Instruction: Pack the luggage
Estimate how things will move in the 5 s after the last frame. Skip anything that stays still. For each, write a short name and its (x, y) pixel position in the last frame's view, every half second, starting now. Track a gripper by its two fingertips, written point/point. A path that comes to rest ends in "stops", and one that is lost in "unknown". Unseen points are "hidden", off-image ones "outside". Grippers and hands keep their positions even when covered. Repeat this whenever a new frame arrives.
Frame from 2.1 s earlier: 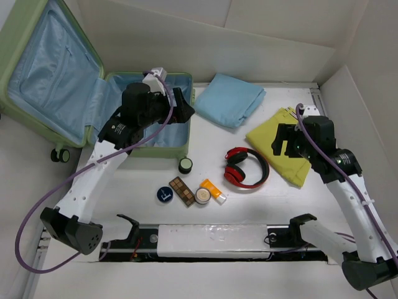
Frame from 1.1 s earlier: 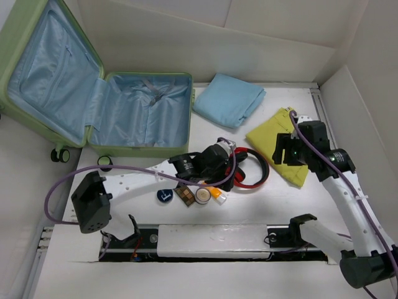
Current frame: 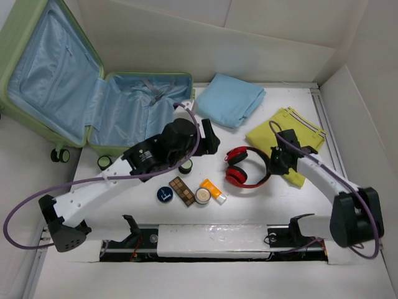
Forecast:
red and black headphones: (248, 167) (200, 121) (145, 126) stops
round beige powder jar: (203, 196) (203, 196) (203, 196) (203, 196) (203, 196) (203, 196) (203, 196) hidden hidden (147, 118) (147, 118)
robot's left gripper: (200, 141)/(219, 141) (180, 106)/(200, 101) (180, 82)/(203, 77) (204, 161)/(227, 165) (196, 190)/(219, 196) (194, 192)/(215, 199) (199, 189)/(212, 194) (147, 108)/(167, 100) (164, 157)/(187, 154) (174, 166)/(195, 165) (170, 174)/(192, 170)
robot's right gripper: (268, 172)/(269, 172) (221, 120)/(221, 120) (188, 109)/(203, 112) (253, 144)/(268, 144) (256, 158)/(274, 158) (254, 160)/(272, 160) (254, 161)/(272, 160) (250, 162)/(267, 161) (239, 167)/(255, 164) (238, 168)/(255, 164) (222, 191)/(236, 183)

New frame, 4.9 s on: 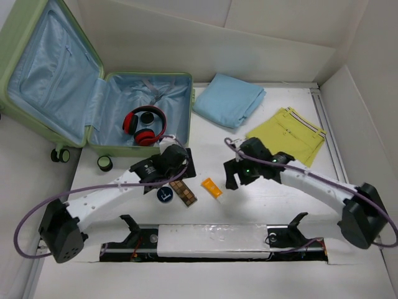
orange cream tube: (214, 191) (213, 184) (189, 152) (159, 124) (153, 125) (152, 125) (152, 125) (152, 125) hidden (152, 125) (153, 125)
round navy compact: (165, 194) (165, 194) (165, 194) (165, 194) (165, 194) (165, 194) hidden hidden hidden (169, 122) (175, 126)
robot's left gripper: (171, 173)/(193, 170) (160, 167)/(181, 158) (151, 188)/(170, 176) (153, 197)/(174, 186) (155, 199)/(174, 190) (158, 203)/(174, 191) (161, 202)/(173, 190) (164, 199)/(174, 190) (161, 149)/(170, 138) (150, 126)/(169, 111) (134, 141)/(153, 126)
robot's right gripper: (227, 186)/(240, 180) (214, 188)/(218, 185) (178, 135)/(183, 133) (200, 154)/(216, 148) (217, 166)/(232, 158) (226, 166)/(241, 158) (229, 169)/(244, 160) (228, 185)/(243, 175) (220, 189)/(234, 180) (202, 193)/(217, 181) (184, 195)/(199, 182)

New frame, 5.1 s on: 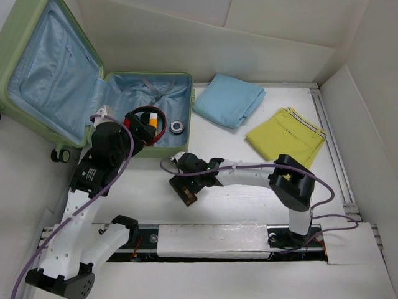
brown eyeshadow palette: (183, 191) (183, 190) (179, 176) (161, 124) hidden hidden hidden hidden hidden (177, 135) (177, 135)
folded light blue cloth: (229, 100) (229, 100) (229, 100) (229, 100) (229, 100) (229, 100) (229, 100) (230, 100) (230, 100) (239, 96) (191, 94)
robot's left gripper: (135, 142)/(154, 127) (136, 140)/(157, 127) (131, 132)/(152, 119) (138, 138)/(156, 128) (195, 128)/(215, 122) (212, 137)/(226, 124) (222, 131)/(229, 114) (225, 124)/(229, 111) (226, 118)/(227, 117) (231, 87)/(233, 85) (168, 83)/(169, 82)
robot's right gripper: (182, 197)/(197, 184) (182, 196)/(191, 190) (172, 175)/(183, 168) (174, 117)/(193, 113) (247, 129)/(265, 128) (255, 156)/(275, 154) (253, 168)/(270, 163) (258, 170)/(275, 162) (265, 170)/(282, 162) (258, 155)/(275, 147) (248, 147)/(264, 140)

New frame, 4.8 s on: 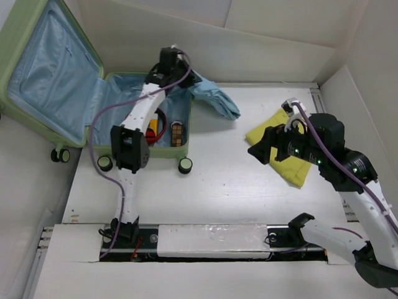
folded light blue cloth: (211, 94) (157, 95) (146, 105) (146, 105) (146, 105) (146, 105) (146, 105) (146, 105) (146, 105) (142, 107) (135, 109)
folded yellow shorts: (287, 145) (287, 145) (287, 145) (287, 145) (287, 145) (264, 145) (251, 144) (258, 137) (244, 116) (179, 101) (143, 115)
robot's left gripper: (199, 79)/(200, 78) (125, 90)/(126, 89) (109, 102)/(123, 85) (238, 122)/(259, 121) (257, 152)/(267, 150) (229, 140)/(230, 139) (217, 152)/(231, 146) (236, 145)/(237, 144) (232, 99)/(234, 98) (126, 100)/(127, 99) (100, 114)/(114, 98)
robot's right gripper: (249, 149)/(265, 141) (246, 146)/(263, 139) (245, 144)/(265, 138) (285, 116)/(295, 116) (281, 137)/(298, 137) (270, 146)/(286, 146) (264, 143)/(280, 142) (264, 143)/(279, 142) (265, 139)/(281, 138) (262, 137)/(277, 135) (246, 141)/(262, 137)

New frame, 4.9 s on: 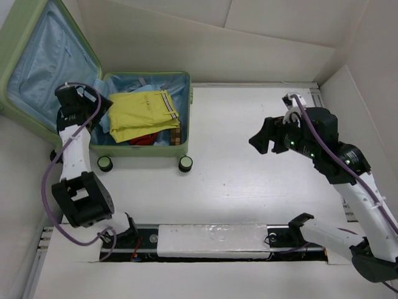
green hard-shell suitcase: (94, 90) (94, 90) (94, 90) (94, 90) (110, 92) (134, 99) (143, 103) (143, 103) (148, 103) (179, 109) (182, 110)
red and black headphones: (141, 126) (141, 126) (141, 126) (141, 126) (141, 126) hidden (142, 126) (142, 126) (145, 127) (192, 131) (195, 131)
folded yellow shorts: (143, 115) (143, 115) (143, 115) (143, 115) (143, 115) hidden (144, 116) (144, 116) (148, 117) (185, 120) (188, 120)
robot's left gripper: (100, 118)/(112, 102) (79, 125)/(92, 103) (37, 130)/(48, 104) (20, 131)/(29, 108) (45, 101)/(47, 98) (175, 127)/(197, 121) (121, 73)/(141, 57) (83, 106)/(91, 84) (97, 131)/(100, 120) (138, 150)/(144, 142) (114, 97)/(126, 79)
robot's right gripper: (250, 139)/(266, 135) (226, 153)/(226, 153) (225, 174)/(232, 167) (225, 176)/(232, 168) (225, 175)/(233, 167) (215, 170)/(224, 163) (213, 138)/(218, 135) (185, 97)/(200, 94) (197, 106)/(202, 105) (235, 121)/(247, 121) (236, 115)/(248, 116)

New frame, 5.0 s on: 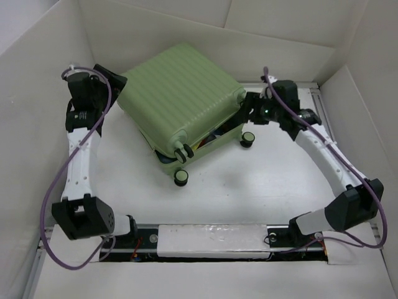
green hard-shell suitcase: (182, 110) (182, 110) (183, 112) (212, 125) (217, 128) (213, 129) (203, 132) (204, 133) (203, 133) (198, 133) (195, 132)
robot's left gripper: (114, 97)/(126, 79) (124, 101)/(135, 84) (121, 99)/(133, 83) (119, 101)/(132, 87) (156, 110)/(169, 100) (154, 131)/(165, 121) (144, 173)/(162, 163) (113, 83)/(132, 64) (136, 107)/(147, 92) (138, 127)/(147, 112) (104, 97)/(118, 84)
robot's right gripper: (236, 116)/(248, 117) (217, 130)/(230, 136) (236, 136)/(237, 137) (273, 125)/(287, 132) (299, 139)/(299, 139) (263, 134)/(263, 134) (236, 96)/(246, 97) (273, 109)/(273, 109) (259, 159)/(259, 159) (254, 133)/(254, 133) (256, 131)/(266, 132)

